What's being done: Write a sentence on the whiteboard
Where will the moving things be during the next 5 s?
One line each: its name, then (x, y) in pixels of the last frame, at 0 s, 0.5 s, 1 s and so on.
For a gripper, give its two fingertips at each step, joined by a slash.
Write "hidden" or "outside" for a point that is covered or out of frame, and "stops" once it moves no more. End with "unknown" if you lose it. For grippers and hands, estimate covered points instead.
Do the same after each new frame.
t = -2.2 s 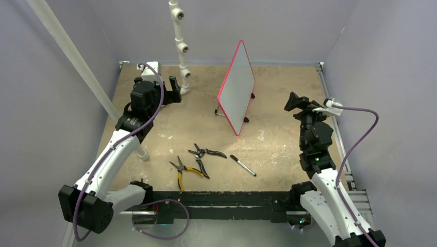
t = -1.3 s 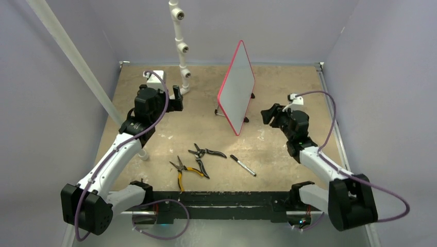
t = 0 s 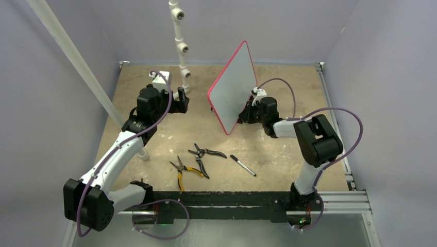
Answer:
red-framed whiteboard: (233, 88) (229, 93) (229, 93) (229, 93) (229, 94) (224, 98) (219, 104) stops
robot's left gripper: (168, 96)/(188, 99) (168, 96)/(188, 99) (167, 95)/(187, 98) (167, 95)/(187, 98) (167, 95)/(187, 98) (162, 92)/(183, 95) (164, 91)/(185, 95) (189, 86)/(206, 99) (242, 120)/(248, 142) (238, 151)/(240, 169) (238, 157)/(239, 166)
robot's right gripper: (239, 115)/(241, 115) (226, 127)/(229, 126) (220, 128)/(225, 126) (219, 125)/(225, 124) (221, 125)/(222, 125) (215, 133)/(216, 133) (213, 139)/(215, 138) (209, 135)/(222, 128) (254, 111)/(272, 112) (273, 111)/(290, 115) (274, 111)/(291, 114)

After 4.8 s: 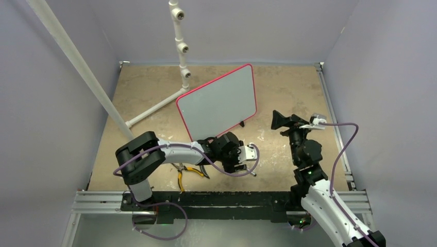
white marker: (244, 166) hidden hidden hidden (242, 160) (242, 160) (242, 160) (242, 160) (242, 157) (241, 151) (235, 143)
robot's left gripper: (237, 156)/(238, 170) (239, 160)/(240, 162) (237, 158)/(239, 166) (234, 162)/(235, 163) (233, 154)/(233, 154) (230, 145)/(232, 151) (232, 159)/(234, 165) (231, 161)/(232, 166) (232, 163)/(232, 164) (228, 156)/(229, 157) (223, 148)/(223, 149)
robot's right gripper: (275, 110)/(292, 114) (274, 110)/(291, 114) (277, 111)/(293, 116) (277, 111)/(294, 117) (269, 112)/(286, 115) (261, 116)/(277, 116) (265, 118)/(281, 118) (265, 118)/(281, 117) (266, 117)/(281, 117) (257, 123)/(272, 121) (241, 141)/(249, 136)

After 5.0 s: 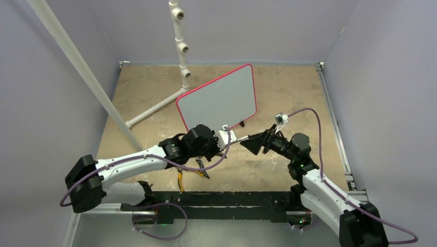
white marker: (234, 142) (238, 143) (240, 144) (240, 145) (240, 145) (240, 146) (240, 145) (241, 144) (243, 141) (245, 141) (246, 140)
robot's left gripper: (223, 148)/(223, 149) (226, 148)/(226, 149) (226, 150)/(227, 151) (226, 150)/(227, 151) (226, 145)/(230, 157) (228, 152)/(229, 157) (229, 154)/(230, 157) (230, 150)/(231, 152) (232, 147)/(233, 149) stops
robot's right gripper: (241, 141)/(248, 137) (240, 141)/(244, 135) (240, 140)/(243, 136) (239, 142)/(240, 141) (239, 142)/(239, 142) (238, 144)/(238, 144) (238, 144)/(238, 143) (240, 141)/(240, 140) (242, 138)/(243, 137) (244, 137)/(245, 136) (246, 136)/(246, 135)

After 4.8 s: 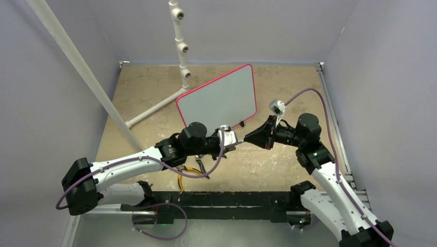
white marker: (246, 140) (247, 139) (250, 137) (258, 124) (262, 118) (273, 117) (280, 117) (280, 117) (278, 116) (273, 117) (266, 116)
robot's left gripper: (234, 145)/(235, 148) (235, 145)/(235, 147) (236, 144)/(237, 146) (220, 155)/(221, 158) (224, 152)/(225, 154) (239, 156)/(240, 158) (238, 155)/(240, 157) (236, 149)/(243, 158) (234, 119)/(242, 128) (198, 79)/(209, 85) (178, 83)/(189, 87)
robot's right gripper: (245, 136)/(246, 136) (247, 136)/(247, 135) (249, 135)/(249, 134) (257, 121)/(258, 120) (262, 116)/(263, 115) (277, 115)/(278, 114) (283, 116)/(284, 116) (283, 116)/(284, 116) (282, 116)/(283, 115) (274, 117)/(275, 116) (267, 118)/(268, 117)

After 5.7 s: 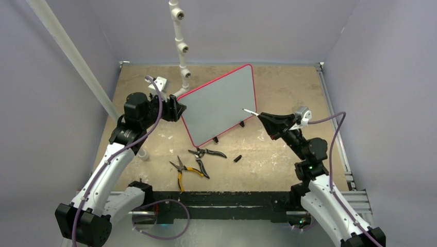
white marker: (258, 115) (232, 103) (215, 100) (209, 100) (205, 101) (201, 102) (200, 103) (199, 103) (199, 105) (201, 111) (202, 108)
robot's right gripper: (259, 114)/(260, 113) (232, 103)/(233, 102) (215, 97)/(216, 96) (207, 100)/(208, 99) (205, 101)/(206, 100) (202, 101)/(202, 100) (200, 102)/(201, 101) (200, 101)/(200, 100) (200, 104)/(201, 103) (202, 109)/(203, 108) (203, 107)/(204, 106)

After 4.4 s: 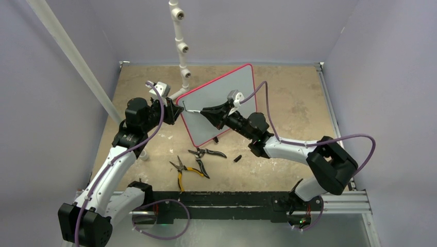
white marker: (201, 112) (202, 108) (201, 107) (200, 106) (200, 106) (202, 104) (202, 103) (202, 102) (203, 102) (205, 109) (206, 108)
robot's right gripper: (202, 110)/(202, 109) (203, 107)/(204, 106) (201, 105)/(202, 104) (201, 104)/(202, 103) (201, 104)/(202, 103) (204, 102)/(204, 101) (205, 102)/(206, 101) (203, 100)/(204, 99) (203, 99)/(204, 98) (206, 109)/(207, 108) (208, 107)/(209, 106)

